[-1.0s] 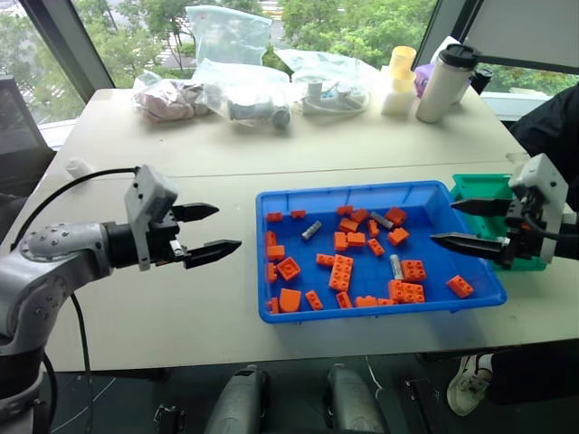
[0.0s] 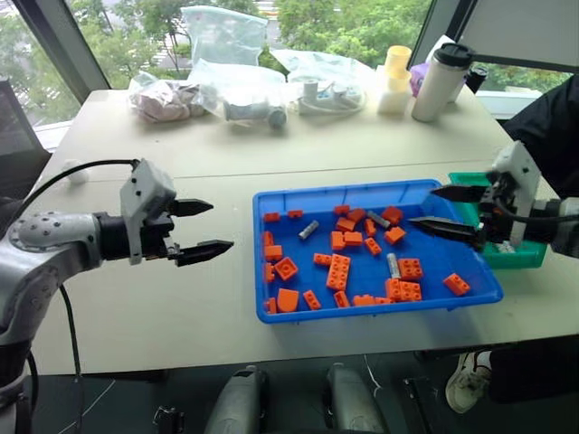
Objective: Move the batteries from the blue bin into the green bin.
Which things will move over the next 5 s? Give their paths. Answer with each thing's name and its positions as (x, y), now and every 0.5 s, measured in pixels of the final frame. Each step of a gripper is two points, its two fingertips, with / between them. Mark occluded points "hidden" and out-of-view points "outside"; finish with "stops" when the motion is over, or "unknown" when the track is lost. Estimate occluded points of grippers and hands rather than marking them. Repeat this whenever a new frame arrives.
gray battery: (308, 230) (308, 230) (308, 230) (321, 215) (400, 161) (504, 192) (489, 221) hidden hidden hidden hidden
left gripper: (214, 206)/(234, 243) (223, 212)/(230, 259) (226, 223)/(233, 270) (233, 214)/(244, 259) (272, 175)/(287, 219) (316, 180)/(327, 224) (308, 187)/(318, 232) (280, 204)/(285, 251) (280, 218)/(283, 267) (285, 217)/(289, 266) (283, 222)/(286, 269)
right gripper: (430, 191)/(408, 220) (327, 213)/(307, 241) (306, 223)/(293, 241) (317, 212)/(309, 220) (390, 158)/(382, 161) (497, 182)/(489, 188) (494, 182)/(477, 200) (434, 215)/(406, 239) (413, 240)/(386, 259) (391, 242)/(379, 268) (385, 254)/(377, 258)

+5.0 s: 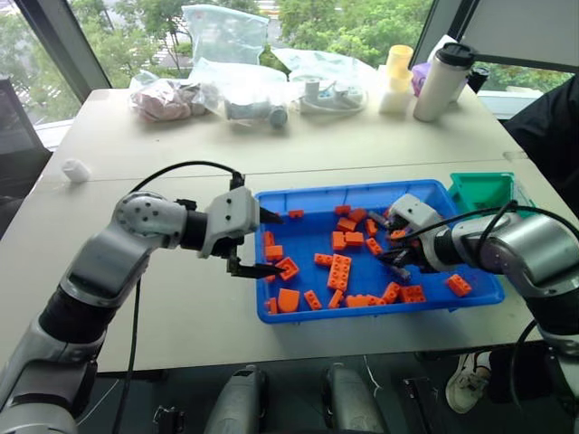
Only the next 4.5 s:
gray battery: (399, 269) (476, 213) (499, 205) hidden hidden hidden hidden (498, 218) (490, 214) (489, 214)
gray battery: (379, 219) (378, 219) (379, 219) (375, 219) (378, 219) (379, 219) (374, 224) (452, 150) (509, 186) (482, 216)
small orange brick: (374, 246) (373, 246) (374, 246) (370, 245) (373, 246) (383, 259) (383, 262) (389, 264) (384, 262) (383, 261)
small orange brick: (371, 227) (370, 227) (371, 227) (366, 226) (369, 227) (371, 227) (365, 248) (369, 254) (364, 252) (363, 251)
orange brick: (354, 239) (353, 239) (354, 239) (350, 238) (353, 239) (354, 239) (351, 249) (356, 253) (351, 251) (350, 250)
orange square brick: (393, 215) (392, 215) (394, 215) (389, 214) (392, 215) (395, 218) hidden (414, 222) (408, 220) (407, 220)
left gripper: (283, 222)/(286, 269) (314, 184)/(322, 230) (328, 165)/(342, 208) (308, 180)/(316, 224) (283, 202)/(290, 249) (281, 203)/(290, 249) (281, 203)/(291, 249) (308, 189)/(321, 232) (344, 179)/(358, 220) (327, 179)/(343, 219)
right gripper: (385, 254)/(377, 258) (470, 204)/(464, 207) (516, 175)/(508, 180) (465, 175)/(430, 191) (393, 207)/(374, 237) (380, 208)/(370, 241) (374, 218)/(367, 229) (452, 152)/(446, 156) (508, 189)/(502, 193) (494, 173)/(484, 177)

